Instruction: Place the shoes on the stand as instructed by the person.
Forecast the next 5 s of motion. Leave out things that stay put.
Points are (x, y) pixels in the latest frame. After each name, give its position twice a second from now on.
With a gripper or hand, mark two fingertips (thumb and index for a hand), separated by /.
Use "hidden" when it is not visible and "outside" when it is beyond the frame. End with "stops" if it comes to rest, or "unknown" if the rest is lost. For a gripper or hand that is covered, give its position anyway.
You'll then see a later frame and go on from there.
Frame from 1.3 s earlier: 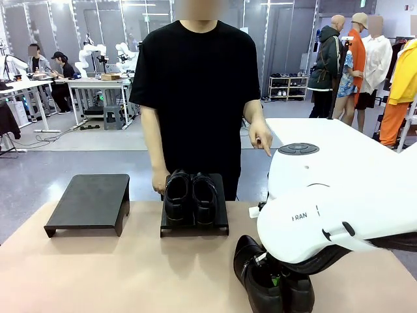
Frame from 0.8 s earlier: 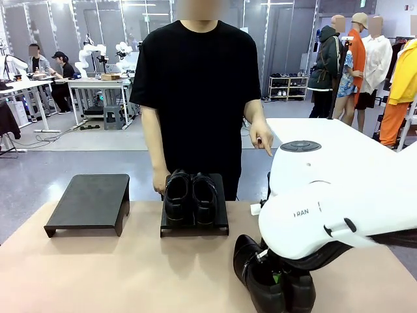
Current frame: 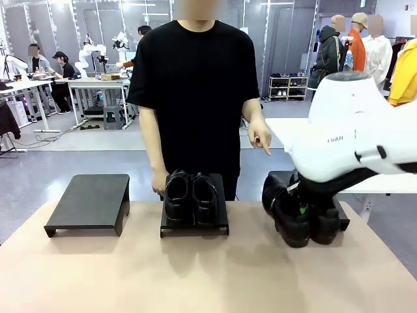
pair of black leather shoes: (302, 209) (305, 191) (303, 184) (302, 188) (303, 189) stops
hand on the right: (253, 145)/(270, 155) (252, 143)/(268, 152) (250, 140)/(266, 147) (248, 139)/(266, 144) (247, 140)/(265, 146) (246, 155)/(260, 160) (243, 182)/(248, 184) (241, 188)/(246, 189) (239, 190)/(243, 192) (236, 191)/(241, 193) (233, 191)/(238, 193)
robot's right gripper: (306, 216)/(303, 216) (311, 192)/(309, 192) (308, 186)/(306, 186) (308, 190)/(306, 190) (308, 191)/(306, 191) (320, 187)/(294, 188) (322, 184)/(295, 185) (323, 182)/(296, 183) (323, 182)/(296, 183) (323, 182)/(296, 183) (330, 171)/(300, 169)

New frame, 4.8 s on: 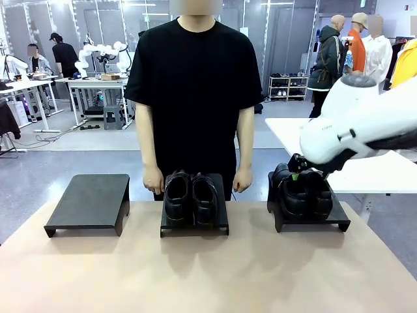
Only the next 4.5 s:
robot's right gripper: (324, 178)/(296, 177) (347, 168)/(318, 159) (397, 180)/(375, 153) outside outside stops

